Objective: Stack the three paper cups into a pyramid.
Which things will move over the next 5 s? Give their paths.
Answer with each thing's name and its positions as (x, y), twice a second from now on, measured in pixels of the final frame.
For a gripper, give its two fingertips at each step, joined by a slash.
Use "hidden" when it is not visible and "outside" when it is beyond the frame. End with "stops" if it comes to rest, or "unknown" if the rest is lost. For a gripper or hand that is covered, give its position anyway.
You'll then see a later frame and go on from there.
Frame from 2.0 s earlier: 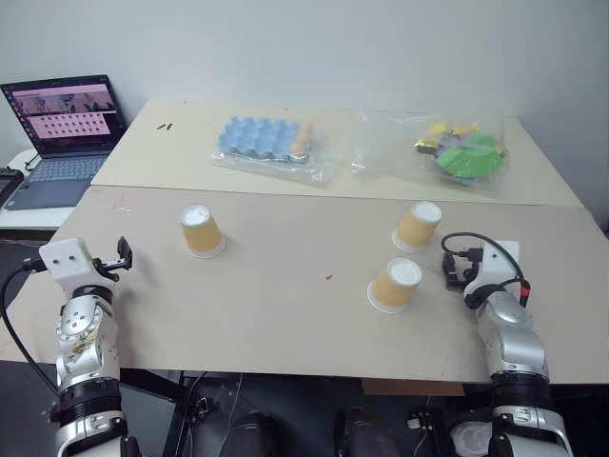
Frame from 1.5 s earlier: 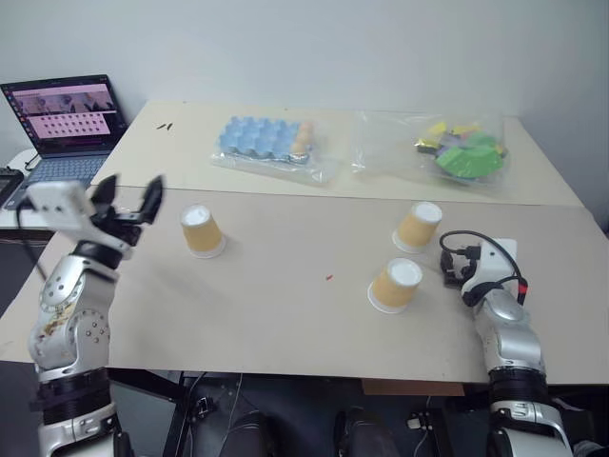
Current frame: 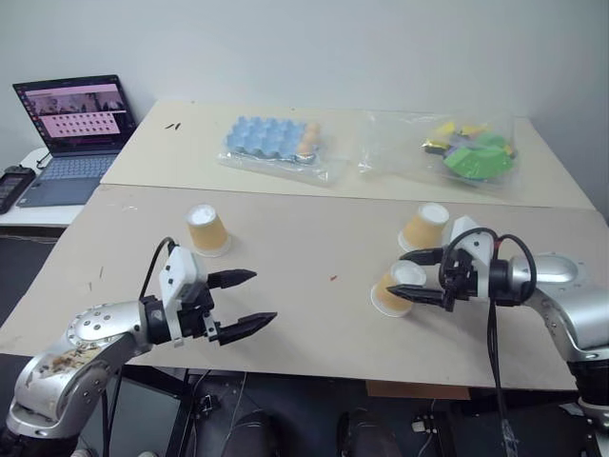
tan paper cup: (395, 286) (363, 277) (332, 269) (306, 262) (303, 262) (300, 262) (298, 262) (295, 262) (293, 263) (285, 262) (286, 261)
tan paper cup: (422, 228) (422, 228) (422, 228) (422, 228) (420, 226) (418, 224) (404, 229) (372, 245) (340, 261) (326, 267) (327, 268)
left gripper: (278, 313)/(257, 273) (279, 310)/(257, 271) (280, 307)/(258, 269) (282, 304)/(259, 267) (280, 301)/(257, 264) (279, 297)/(256, 261) (278, 296)/(254, 261) (277, 296)/(252, 261) stops
right gripper: (385, 288)/(399, 258) (375, 268)/(387, 236) (365, 247)/(376, 213) (386, 247)/(397, 212) (393, 232)/(410, 206) (400, 217)/(424, 199) (390, 219)/(414, 203) (359, 242)/(377, 218) (328, 265)/(341, 232) (313, 272)/(323, 239) (309, 263)/(318, 226)

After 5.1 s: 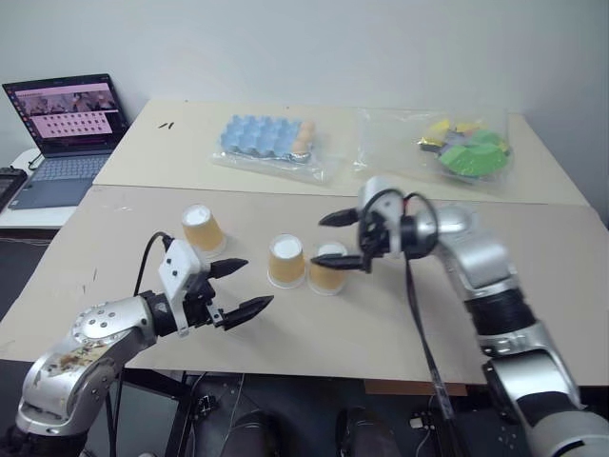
tan paper cup: (286, 261) (286, 261) (286, 261) (286, 261) (286, 261) (287, 261) (290, 260) (293, 259) (296, 252) stops
tan paper cup: (202, 231) (202, 231) (203, 231) (207, 229) (224, 221) (285, 191) (304, 209) (324, 227) (322, 228) stops
left gripper: (274, 296)/(248, 261) (239, 269)/(210, 244) (215, 240)/(184, 221) (230, 226)/(202, 209) (242, 217)/(224, 200) (302, 196)/(290, 166) (321, 216)/(310, 183) (340, 236)/(331, 200) (341, 234)/(333, 192) (351, 183)/(344, 143) (202, 92)/(165, 90)
right gripper: (309, 260)/(318, 223) (348, 229)/(366, 193) (374, 220)/(398, 186) (374, 224)/(398, 190) (364, 240)/(384, 204) (353, 264)/(367, 227) (357, 264)/(373, 229) (361, 265)/(379, 230) (361, 264)/(380, 229) (356, 261)/(373, 228) (385, 248)/(407, 219)

